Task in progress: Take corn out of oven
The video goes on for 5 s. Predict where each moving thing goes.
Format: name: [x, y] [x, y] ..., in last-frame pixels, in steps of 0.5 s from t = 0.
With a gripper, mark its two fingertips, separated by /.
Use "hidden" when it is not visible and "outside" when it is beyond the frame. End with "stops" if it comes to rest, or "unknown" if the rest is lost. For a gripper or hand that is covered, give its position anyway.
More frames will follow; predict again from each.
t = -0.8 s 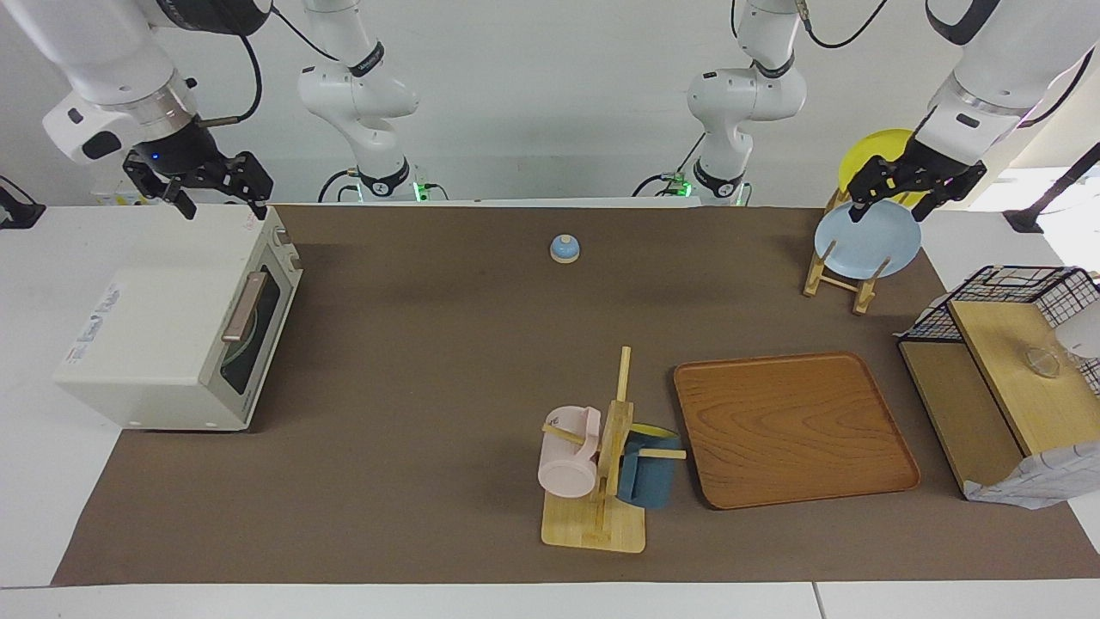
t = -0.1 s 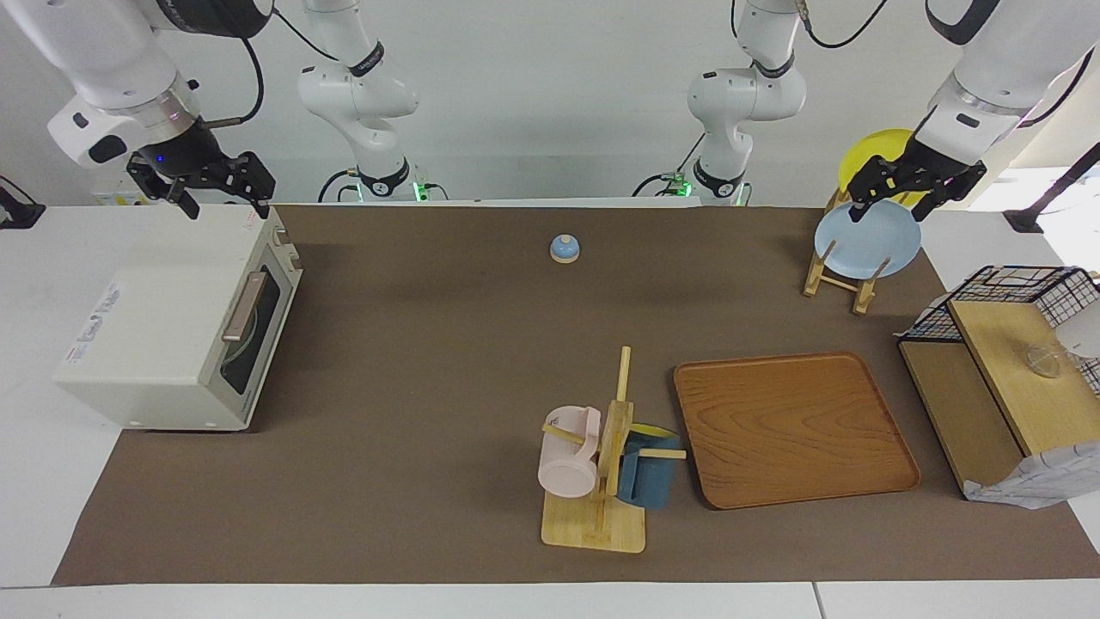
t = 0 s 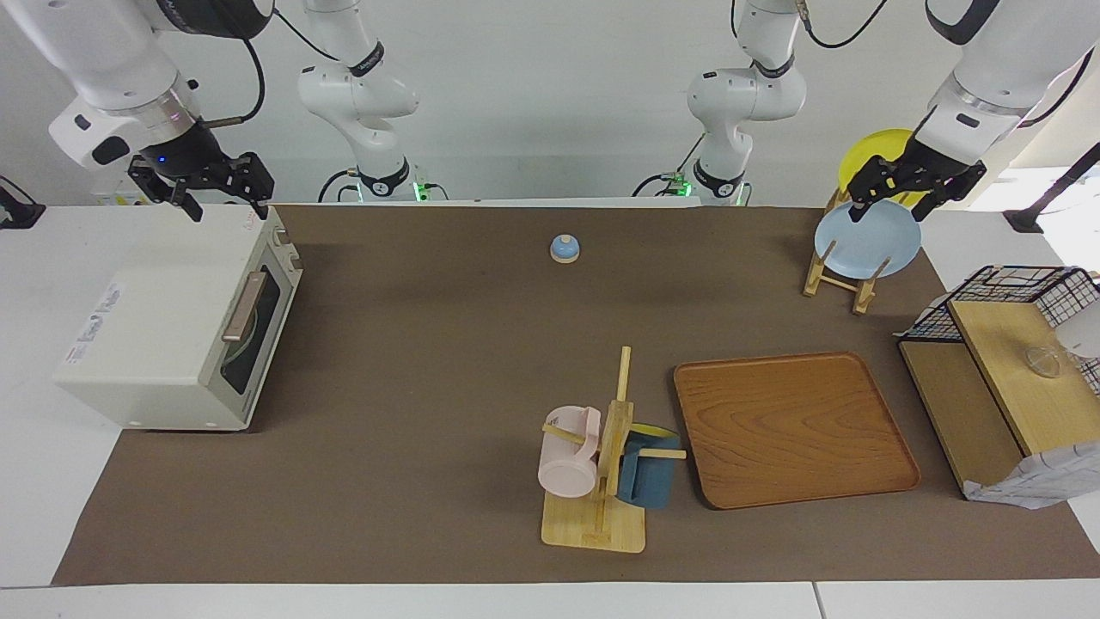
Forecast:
toaster oven door: [254, 327] [254, 327] [255, 327] [263, 328] [309, 353] stops
light green plate: hidden hidden hidden hidden [253, 335] [253, 335] [253, 335] [253, 335] [254, 336] [293, 346] [502, 324]
yellow corn cob: hidden hidden hidden hidden [254, 330] [254, 330] [254, 330] [254, 330] [255, 331] [285, 341] [489, 324]
robot's right gripper: [199, 216]/[262, 215] [238, 269]/[249, 269] [241, 303]/[241, 303] [266, 314]/[267, 314] [349, 372]/[350, 372] [384, 384]/[388, 385] [316, 335]/[345, 340] [286, 338]/[315, 341] [291, 344]/[305, 345] [341, 331]/[343, 331] [558, 328]/[560, 328]

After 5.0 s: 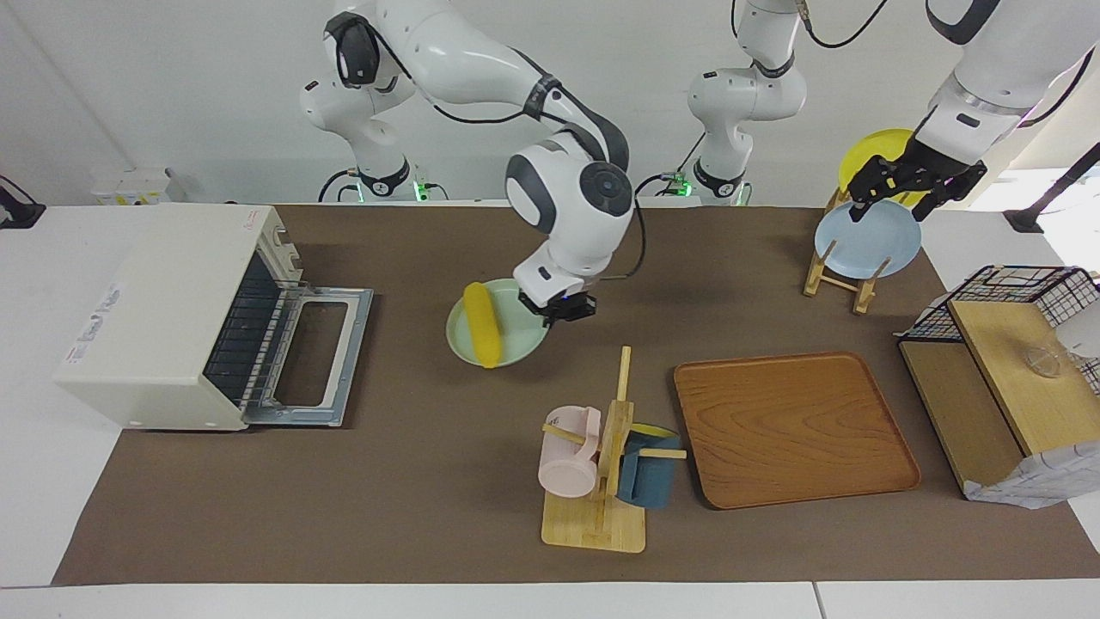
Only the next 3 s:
toaster oven door: [311, 354] [311, 354] [311, 354] [311, 354] [311, 354] [310, 351] [284, 336]
light green plate: [497, 323] [552, 336] [574, 340] stops
yellow corn cob: [483, 323] [548, 334] [574, 339] [574, 339] [574, 339] [647, 373] [771, 408]
robot's left gripper: [859, 217]/[917, 216] [853, 218]/[913, 217] [783, 258]/[838, 260] [570, 311]/[615, 315] [552, 343]/[591, 345] [617, 369]/[645, 366] [772, 413]/[801, 407]
robot's right gripper: [545, 325]/[546, 326] [612, 344]/[616, 345] [542, 348]/[572, 353] [379, 369]/[391, 370] [376, 370]/[376, 370] [358, 368]/[358, 368] [321, 340]/[322, 340]

